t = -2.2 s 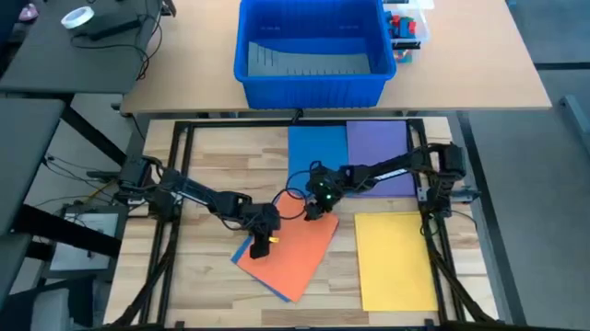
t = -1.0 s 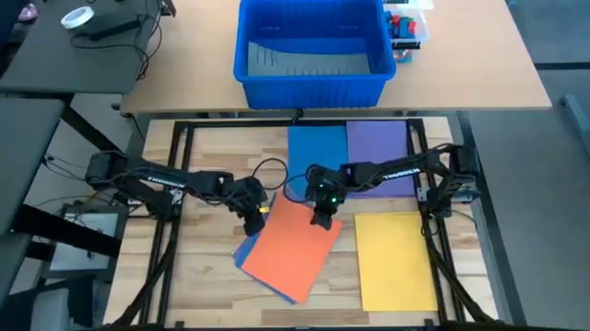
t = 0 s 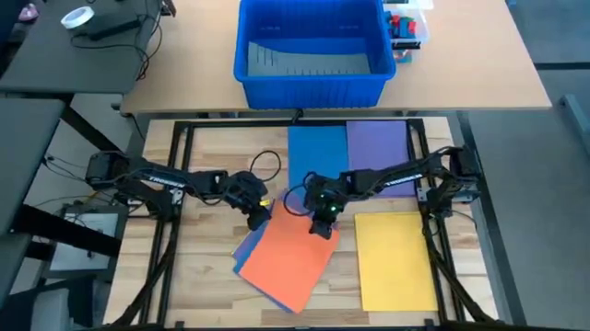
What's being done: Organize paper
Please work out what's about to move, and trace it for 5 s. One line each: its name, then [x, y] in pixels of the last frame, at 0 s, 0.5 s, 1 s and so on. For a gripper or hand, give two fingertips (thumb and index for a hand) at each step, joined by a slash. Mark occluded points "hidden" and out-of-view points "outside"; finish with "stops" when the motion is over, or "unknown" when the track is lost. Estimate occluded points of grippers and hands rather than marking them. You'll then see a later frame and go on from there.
left gripper: [271, 206]/[270, 200] [271, 207]/[269, 201] [270, 210]/[269, 204] [266, 213]/[265, 208] [261, 211]/[261, 206] stops
right gripper: [310, 218]/[309, 214] [309, 214]/[308, 210] [310, 211]/[308, 208] [317, 208]/[313, 204] [325, 206]/[321, 201] [327, 209]/[322, 202] [327, 217]/[321, 209] [326, 225]/[320, 215] [325, 230]/[319, 220] [324, 235]/[319, 225] [316, 240]/[313, 233]

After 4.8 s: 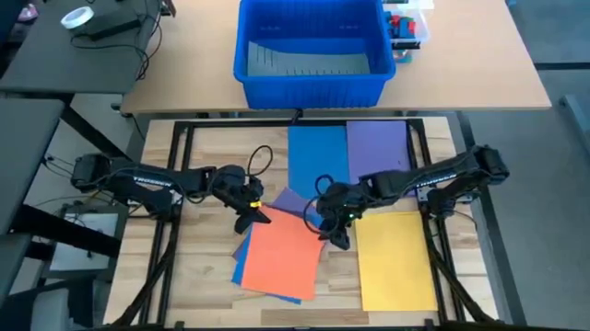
orange paper sheet: [284, 253] [271, 264] [268, 269] [267, 271] [285, 268] [305, 244] [282, 184] [253, 165] [250, 167] [247, 169] [245, 171]
blue paper sheet: [278, 252] [276, 254] [275, 255] [274, 255] [273, 255] [265, 261] [264, 266] stops
left gripper: [262, 208]/[261, 203] [262, 208]/[261, 203] [262, 208]/[261, 203] [262, 207]/[261, 202] [262, 207]/[261, 202] [256, 213]/[255, 210] [254, 223]/[253, 220] [254, 225]/[253, 222] [255, 224]/[254, 220] stops
right gripper: [320, 239]/[316, 230] [311, 242]/[309, 237] [305, 238]/[303, 234] [297, 242]/[295, 238] [305, 236]/[303, 234] [311, 205]/[309, 202] [292, 147]/[290, 143] [259, 130]/[258, 126] [264, 130]/[263, 124] [270, 130]/[269, 122] [275, 137]/[274, 127]

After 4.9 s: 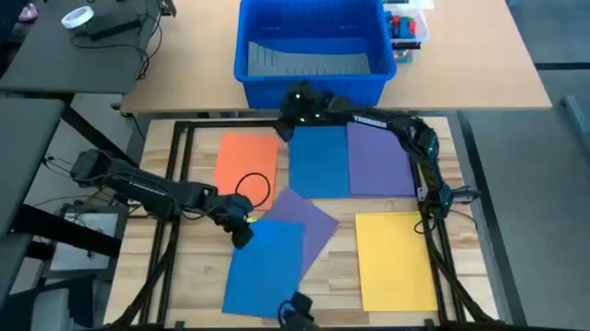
blue paper sheet: [265, 268] [265, 270] [261, 274] [262, 274] [266, 272] [287, 224] [306, 177] [314, 159] stops
left gripper: [257, 222]/[256, 217] [254, 227]/[254, 223] [250, 236]/[250, 233] [251, 236]/[251, 233] [251, 236]/[251, 232] [252, 233]/[252, 228] [253, 228]/[253, 223] [255, 223]/[254, 220] stops
right gripper: [274, 131]/[273, 120] [278, 166]/[278, 154] [276, 203]/[276, 191] [270, 220]/[270, 208] [274, 228]/[274, 222] [294, 185]/[293, 181] [310, 140]/[309, 137] [315, 125]/[314, 121] [316, 123]/[315, 119] [324, 120]/[323, 117] [321, 124]/[320, 120]

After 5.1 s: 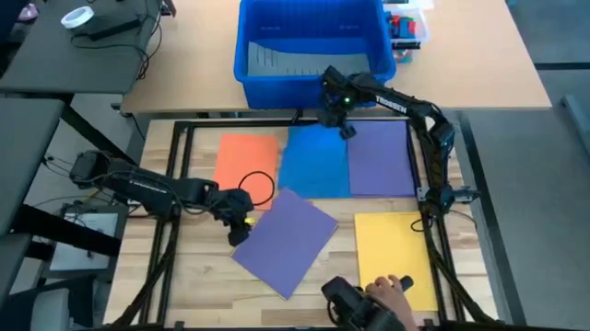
left gripper: [254, 222]/[254, 219] [255, 221]/[254, 217] [255, 221]/[254, 218] [255, 221]/[254, 218] [255, 222]/[254, 218] [252, 224]/[251, 221] [238, 211]/[237, 208] [257, 185]/[256, 181] [277, 181]/[276, 177] [296, 177]/[295, 173] [299, 186]/[298, 183]
right gripper: [320, 125]/[319, 121] [313, 125]/[313, 121] [312, 119]/[312, 112] [307, 116]/[308, 107] [298, 118]/[300, 108] [274, 150]/[275, 140] [275, 166]/[275, 156] [313, 143]/[313, 131] [335, 138]/[336, 130] [356, 134]/[359, 130] [353, 137]/[356, 132]
human hand: [368, 300]/[367, 286] [365, 296]/[364, 282] [363, 296]/[358, 278] [357, 300]/[350, 281] [346, 311]/[338, 295] outside outside outside outside outside outside

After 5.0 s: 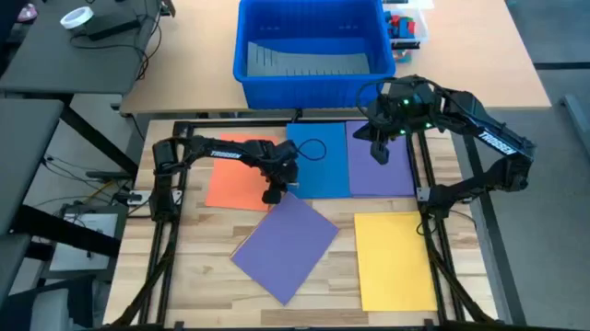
purple paper sheet: [285, 246] [285, 246] [285, 246] [286, 251] [287, 255] [289, 254] [289, 254] [291, 254] [296, 255] stops
yellow paper sheet: [285, 246] [285, 246] [285, 246] [286, 251] [287, 255] [289, 254] [289, 254] [291, 254] stops
left gripper: [299, 186]/[298, 183] [290, 203]/[289, 200] [281, 220]/[281, 216] [280, 244]/[281, 240] [284, 260]/[284, 257] [293, 247]/[292, 243] [293, 252]/[292, 248] [303, 259]/[302, 255] [308, 256]/[307, 252] stops
right gripper: [353, 137]/[356, 132] [341, 153]/[343, 149] [330, 170]/[330, 165] [333, 198]/[332, 194] [340, 222]/[338, 218] [344, 220]/[343, 217] [335, 218]/[333, 214] [332, 216]/[330, 210] [331, 229]/[328, 221] [329, 229]/[327, 223] [327, 230]/[325, 225]

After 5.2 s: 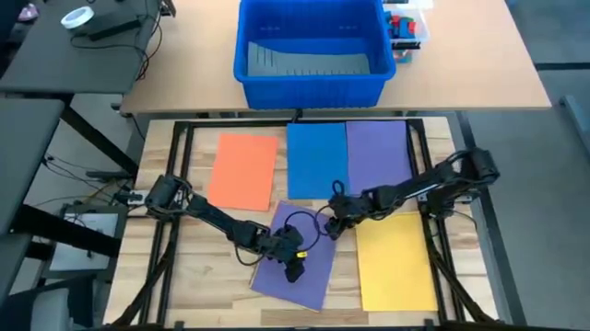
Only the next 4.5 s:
purple paper sheet: [296, 255] [303, 246] [340, 198] [361, 165] [375, 151] [383, 158] [383, 157] [383, 155] [383, 155] [378, 157]
left gripper: [308, 256]/[307, 252] [305, 257]/[304, 254] [286, 244]/[286, 241] [267, 225]/[266, 221] [250, 203]/[249, 199] [242, 188]/[241, 185] [241, 188]/[240, 184] [241, 187]/[240, 183] [241, 187]/[240, 183] [247, 181]/[246, 178]
right gripper: [326, 230]/[324, 226] [336, 225]/[335, 222] [360, 171]/[359, 168] [370, 135]/[369, 132] [372, 121]/[371, 117] [372, 124]/[371, 120] [374, 121]/[373, 117] stops

